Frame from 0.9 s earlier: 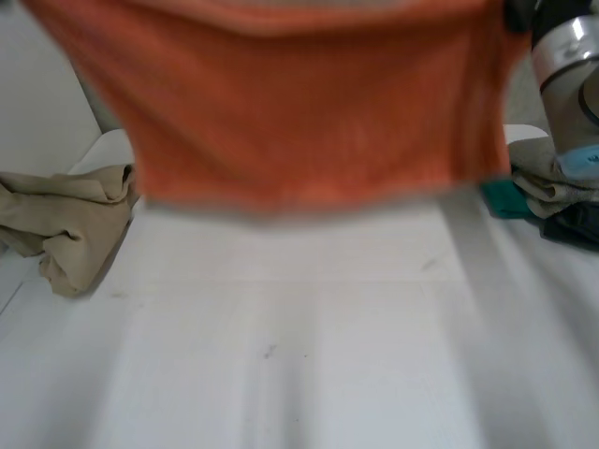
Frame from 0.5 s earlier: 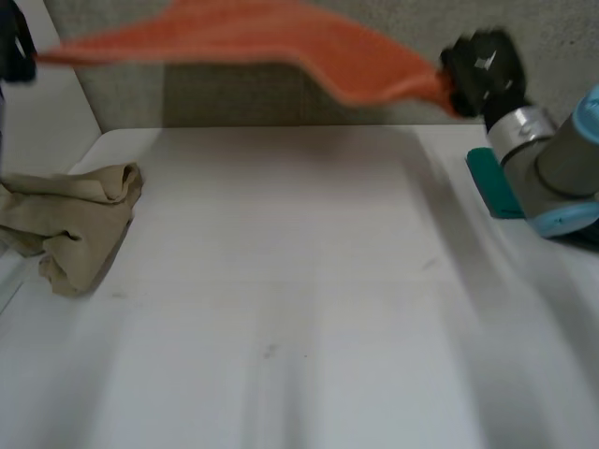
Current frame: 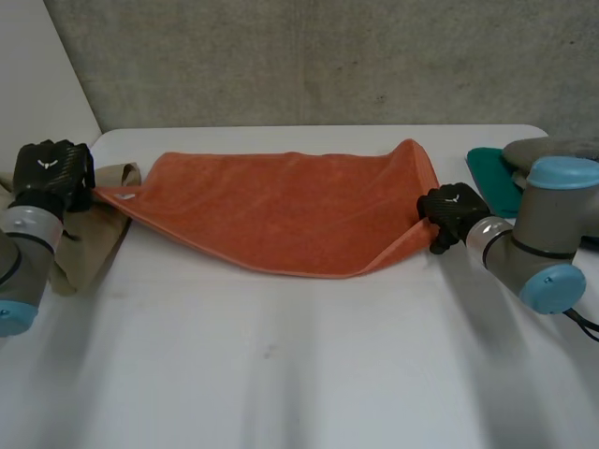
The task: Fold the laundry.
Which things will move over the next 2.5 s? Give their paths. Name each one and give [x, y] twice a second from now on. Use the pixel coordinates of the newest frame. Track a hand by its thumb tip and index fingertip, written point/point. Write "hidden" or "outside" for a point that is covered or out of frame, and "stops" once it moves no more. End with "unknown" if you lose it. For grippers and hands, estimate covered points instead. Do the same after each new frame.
orange towel: [283, 210] [285, 211] [299, 253] [304, 264] [305, 256] [305, 247]
left robot hand: [88, 201]/[92, 186] [86, 203]/[91, 188] [76, 311]/[90, 292] [89, 338]/[107, 310] [118, 310]/[135, 273] [146, 283]/[163, 235]
right robot hand: [436, 250]/[422, 217] [451, 256]/[436, 230] [509, 308]/[483, 285] [517, 298]/[491, 276] [492, 248]/[473, 224] [467, 198]/[455, 172]

